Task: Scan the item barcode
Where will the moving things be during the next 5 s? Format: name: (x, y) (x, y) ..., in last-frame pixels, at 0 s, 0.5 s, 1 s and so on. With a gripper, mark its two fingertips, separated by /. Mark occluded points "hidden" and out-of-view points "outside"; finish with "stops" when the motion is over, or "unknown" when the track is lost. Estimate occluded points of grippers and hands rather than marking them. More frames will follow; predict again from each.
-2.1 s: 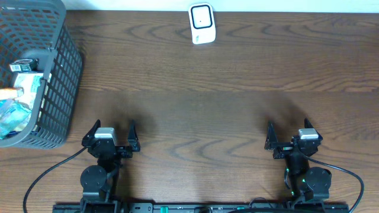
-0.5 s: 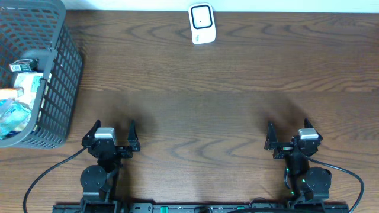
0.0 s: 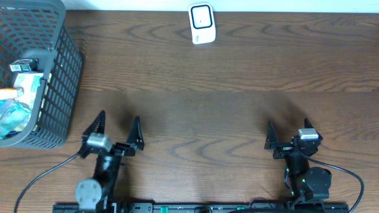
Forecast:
white snack bag with blue edges: (28, 99) (28, 99) (28, 99) (28, 99) (28, 99) (28, 99) hidden (31, 98) (41, 93) (52, 89) (52, 89)
crinkled teal wrapper packet: (12, 119) (12, 119) (12, 119) (12, 119) (12, 119) hidden hidden hidden hidden (20, 125) hidden
small teal tissue pack: (5, 108) (5, 108) hidden hidden hidden hidden hidden hidden hidden (21, 108) (21, 108)
small orange pack: (9, 93) (9, 93) (9, 93) (9, 93) (9, 93) hidden (7, 93) hidden hidden (22, 88) hidden
robot's left gripper: (104, 110)/(136, 116) (57, 84)/(100, 81) outside outside (11, 99)/(41, 86) (26, 82)/(56, 77) (27, 89)/(55, 87) (33, 90)/(34, 90) outside outside/(15, 38) (26, 88)/(52, 77)

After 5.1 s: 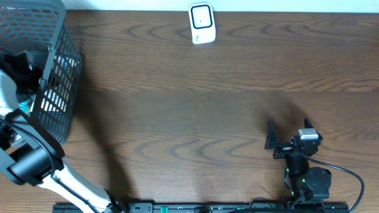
white snack bag with blue edges: (52, 89) (49, 87) (44, 82) (42, 86) (42, 90) (42, 88) (41, 84) (29, 76) (1, 60) (56, 13) (153, 36)
robot's left gripper: (36, 90)/(60, 80) (45, 90)/(68, 84) (41, 87)/(42, 87) (14, 70)/(15, 69) outside (37, 92)/(61, 80) (40, 91)/(60, 87) (41, 87)/(42, 87) outside outside (160, 39)/(162, 39)

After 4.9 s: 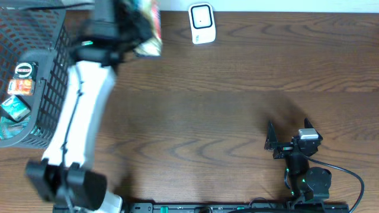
white snack bag with blue edges: (145, 28) (186, 65) (192, 73) (192, 75) (193, 76) (194, 77) (194, 77) stops
robot's left gripper: (147, 29)/(149, 28) (179, 65)/(187, 63) (179, 45)/(180, 45) (192, 69)/(193, 69) (195, 60)/(196, 60) (197, 98)/(198, 98) (202, 64)/(203, 64) (201, 73)/(202, 74) (198, 64)/(199, 64) (195, 94)/(198, 94) (192, 58)/(198, 59)

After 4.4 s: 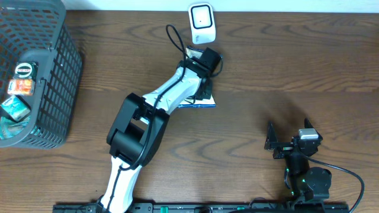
robot's left gripper: (196, 93)/(197, 94) (191, 57)/(196, 58) (194, 71)/(200, 71) (195, 80)/(202, 81) (206, 94)/(212, 95) outside outside (4, 120)/(20, 102) (17, 129)/(27, 112) (9, 109)/(9, 108) outside

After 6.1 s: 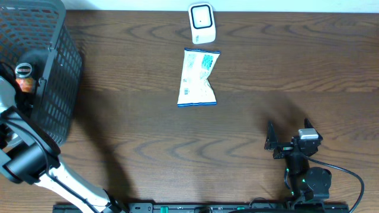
crinkled teal wrapper packet: hidden (1, 64) (99, 22) (140, 33) (160, 60) (169, 71) stops
robot's left gripper: (25, 119)/(26, 118) outside (91, 11)/(92, 11) (159, 50)/(161, 50) (167, 70)/(168, 70) (160, 55)/(176, 56) (26, 6)/outside outside/(10, 63) (18, 104)/(40, 94) (26, 100)/(28, 99) outside

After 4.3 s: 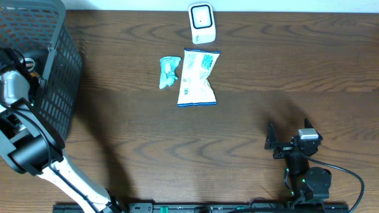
small teal tissue pack: hidden hidden hidden (153, 46) (163, 70) (152, 89) (158, 88) (162, 89) stops
robot's left gripper: (27, 101)/(30, 100) outside outside (124, 26)/(128, 26) (165, 69)/(168, 69) (151, 88)/(153, 88) (157, 87)/(163, 87) (127, 58)/(153, 54) outside outside/(12, 45) (17, 80)/(31, 67)

